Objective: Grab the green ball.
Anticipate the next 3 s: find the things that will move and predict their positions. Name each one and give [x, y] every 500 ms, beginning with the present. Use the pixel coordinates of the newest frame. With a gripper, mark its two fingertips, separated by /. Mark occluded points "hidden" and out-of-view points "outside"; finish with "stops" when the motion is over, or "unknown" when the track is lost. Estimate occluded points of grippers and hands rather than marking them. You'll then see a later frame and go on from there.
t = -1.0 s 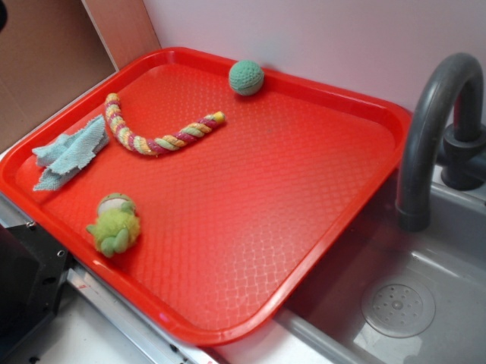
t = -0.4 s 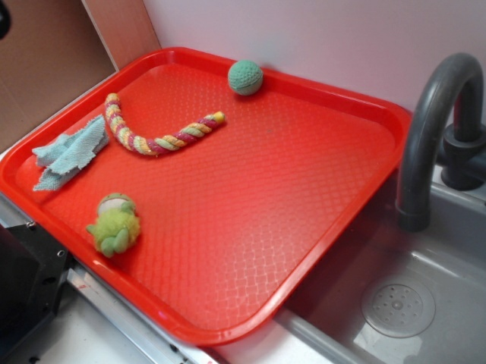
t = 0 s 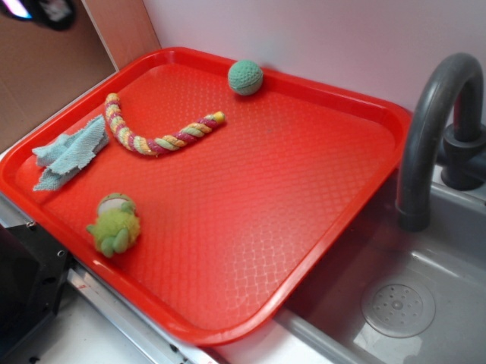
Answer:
green crocheted ball: [246, 77] [246, 77] [246, 77] [247, 81] [243, 80] [224, 63] [166, 20]
robot's right gripper: [45, 18]/[77, 27] [152, 43]/[188, 56] [213, 62]/[249, 77] [234, 64]/[270, 79] [239, 78]/[265, 90] [224, 58]/[244, 65] [173, 22]/[193, 26]

